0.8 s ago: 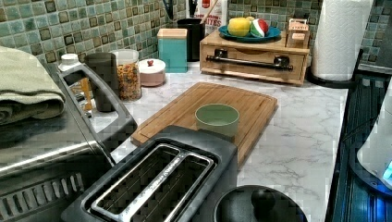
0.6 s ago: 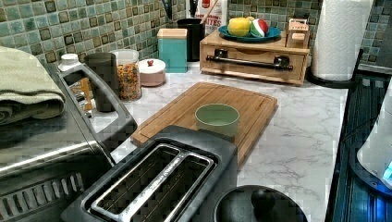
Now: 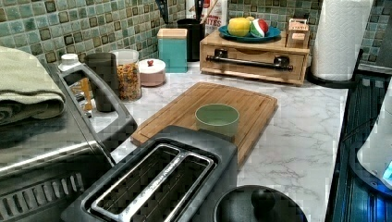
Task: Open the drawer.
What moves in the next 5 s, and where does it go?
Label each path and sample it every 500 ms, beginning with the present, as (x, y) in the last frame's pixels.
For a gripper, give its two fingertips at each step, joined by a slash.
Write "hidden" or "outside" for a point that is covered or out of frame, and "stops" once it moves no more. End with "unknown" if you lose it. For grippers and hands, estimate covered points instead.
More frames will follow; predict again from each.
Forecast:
black robot gripper: (166, 23)/(198, 18) (185, 39)/(209, 31) (217, 44)/(228, 34) (231, 41)/(237, 31) (231, 45)/(235, 34) (230, 52)/(235, 41) (233, 61)/(237, 49) (236, 67)/(240, 55) (239, 73)/(242, 60) (238, 79)/(241, 65) (238, 83)/(241, 69)

